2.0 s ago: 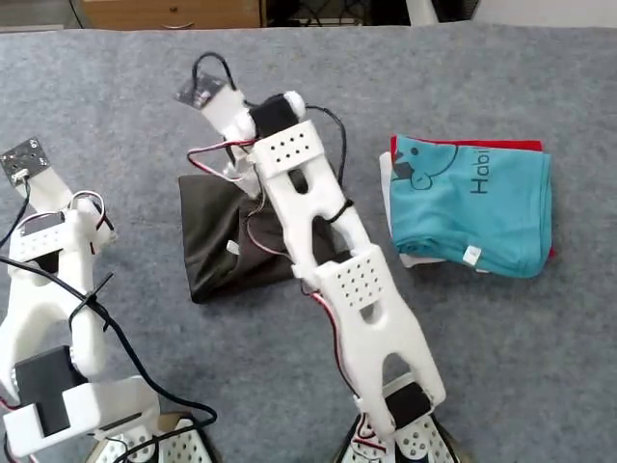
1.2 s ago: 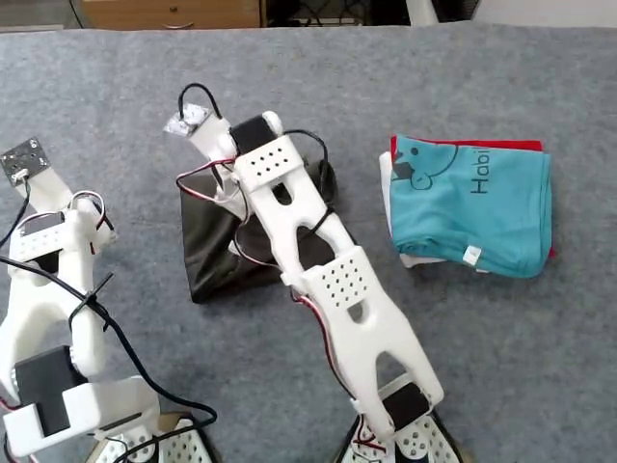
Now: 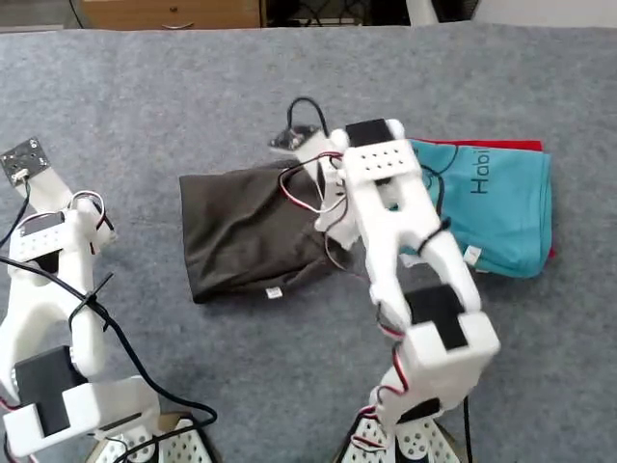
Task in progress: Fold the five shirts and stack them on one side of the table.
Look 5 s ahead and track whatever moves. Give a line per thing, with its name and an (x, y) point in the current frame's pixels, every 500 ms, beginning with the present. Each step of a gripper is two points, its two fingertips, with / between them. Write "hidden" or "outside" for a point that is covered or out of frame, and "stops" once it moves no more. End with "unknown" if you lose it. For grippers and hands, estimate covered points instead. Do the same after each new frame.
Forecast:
left gripper: (115, 240)/(109, 244) (115, 240)/(109, 244) (115, 240)/(109, 244) (115, 240)/(109, 244) (145, 228)/(137, 232) (178, 218)/(168, 223) (197, 212)/(187, 218) (189, 211)/(178, 217) (183, 208)/(172, 214) (200, 204)/(187, 210) (180, 196)/(170, 203)
right gripper: (346, 245)/(352, 241) (313, 230)/(327, 222) (316, 248)/(326, 242) (345, 251)/(355, 245) (351, 215)/(362, 210) (353, 204)/(365, 198) (349, 203)/(360, 197) (344, 199)/(356, 194) (346, 191)/(358, 186) (334, 190)/(345, 184) (334, 197)/(345, 191)

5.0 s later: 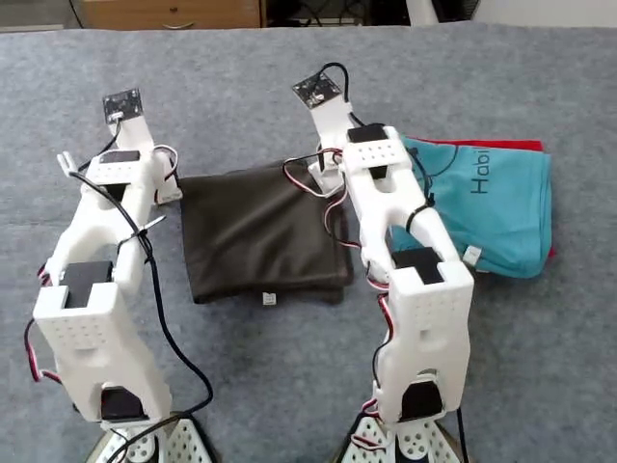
dark olive shirt: (265, 232) (265, 232) (265, 232) (264, 231) (259, 231) (257, 231) (257, 231) (257, 231) (258, 231) (259, 230) (301, 213)
left gripper: (180, 196)/(170, 203) (188, 189)/(174, 197) (207, 205)/(195, 212) (200, 197)/(193, 201) (189, 196)/(183, 200) (182, 196)/(175, 200) (180, 196)/(172, 200) (175, 197)/(165, 202) (173, 197)/(162, 203) stops
right gripper: (334, 197)/(345, 191) (334, 192)/(345, 186) (351, 191)/(362, 186) (352, 183)/(363, 178) (333, 198)/(345, 193) (312, 212)/(327, 207) (287, 225)/(306, 222) (273, 231)/(295, 229) (273, 233)/(281, 231) (278, 229)/(286, 227) (322, 211)/(329, 210)

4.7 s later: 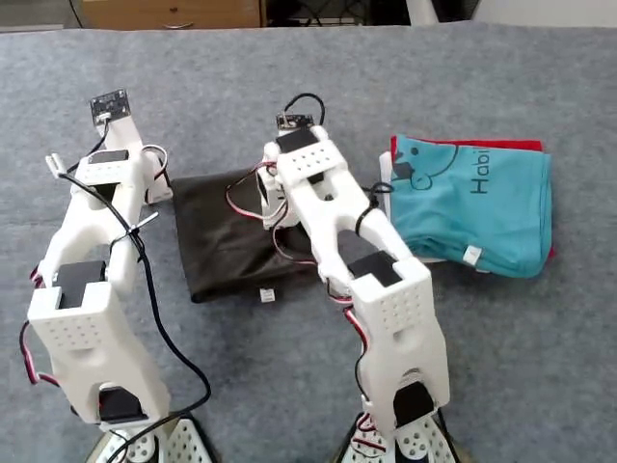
dark olive shirt: (259, 230) (328, 202) (397, 175) (445, 159) (461, 159) (453, 176) stops
blue shirt with white print: hidden hidden hidden hidden hidden hidden hidden hidden hidden (21, 272) (66, 268)
left gripper: (172, 197)/(161, 203) (168, 196)/(157, 201) (163, 195)/(153, 200) (161, 194)/(150, 200) (161, 194)/(150, 200) (161, 194)/(150, 200) (123, 197)/(112, 203) outside outside (38, 260)/(32, 267) (136, 282)/(130, 287)
right gripper: (281, 228)/(287, 226) (350, 200)/(356, 199) (418, 173)/(425, 173) (472, 158)/(479, 159) (502, 163)/(509, 165) (513, 168)/(521, 170) (500, 156)/(518, 160) (413, 184)/(428, 184) (325, 212)/(338, 208) (308, 216)/(320, 212) (340, 197)/(352, 193)

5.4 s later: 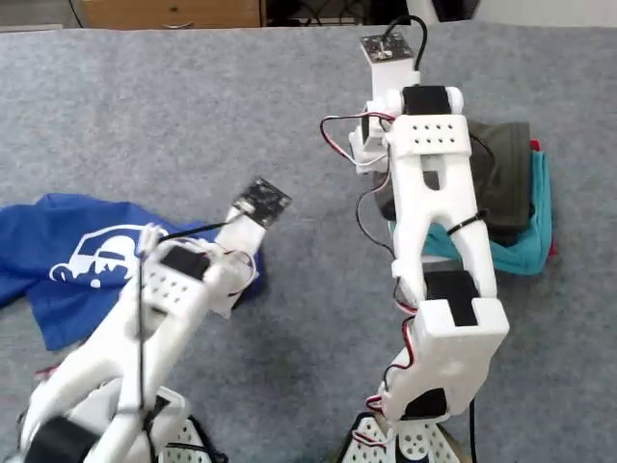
blue shirt with white print: (111, 264) (113, 266) (114, 266) (115, 265) (133, 256) (171, 234) (177, 230) (173, 236) (168, 244) (164, 252) (168, 252)
left gripper: (234, 303)/(228, 307) (161, 235)/(150, 268) (58, 234)/(58, 264) (33, 252)/(27, 267) (60, 254)/(53, 269) (132, 262)/(124, 275) (166, 278)/(155, 286) outside outside outside outside
right gripper: (372, 177)/(385, 175) (306, 216)/(322, 211) (227, 253)/(242, 243) (206, 257)/(216, 249) (246, 217)/(252, 213) (298, 175)/(305, 173) (309, 161)/(316, 158) (295, 196)/(302, 192) (277, 242)/(285, 237) (259, 287)/(267, 282) (235, 265)/(242, 260)

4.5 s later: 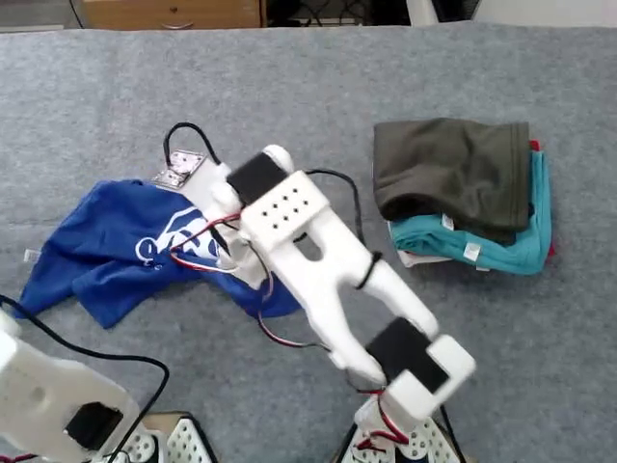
blue shirt with white print: (164, 252) (168, 252) (171, 252) (181, 245) (279, 213) (287, 205) (287, 205) (287, 205) (287, 205) (287, 205) (277, 206)
left gripper: outside outside outside outside outside (82, 241)/(67, 254) (131, 240)/(119, 261) (162, 232)/(156, 253) (166, 233)/(160, 247) (170, 234)/(165, 241) (143, 231)/(139, 238)
right gripper: (259, 287)/(267, 282) (235, 265)/(242, 260) (210, 243)/(217, 238) (233, 212)/(240, 208) (343, 141)/(350, 140) (342, 133)/(349, 133) (339, 138)/(346, 137) (338, 138)/(345, 137) (335, 140)/(342, 139) (333, 141)/(339, 140) (330, 145)/(336, 143)

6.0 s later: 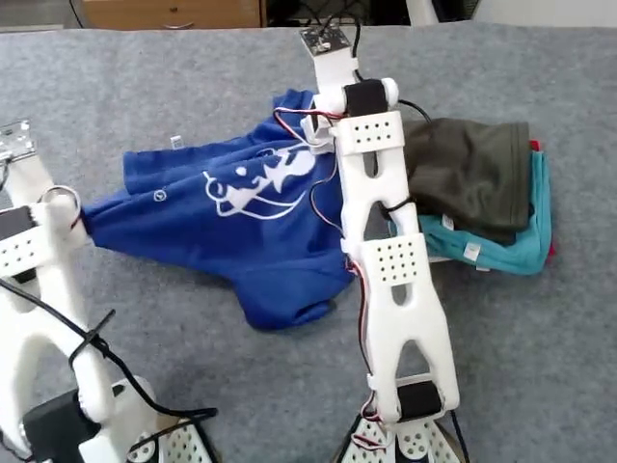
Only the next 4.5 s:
blue shirt with white print: (256, 208) (249, 218) (244, 223) (243, 226) (241, 227) (239, 229) (237, 230) (236, 231) (213, 236) (182, 245)
left gripper: (91, 224)/(86, 232) outside (86, 241)/(66, 250) (115, 229)/(99, 243) (134, 225)/(123, 240) (133, 232)/(125, 242) (137, 236)/(130, 243) (135, 237)/(128, 243) (92, 242)/(86, 249) (47, 245)/(40, 253)
right gripper: (324, 152)/(331, 150) (303, 183)/(309, 180) (296, 201)/(303, 197) (295, 207)/(303, 202) (288, 211)/(298, 205) (279, 216)/(291, 210) (274, 221)/(284, 215) (274, 223)/(281, 218) (254, 226)/(260, 221) (224, 230)/(230, 225)

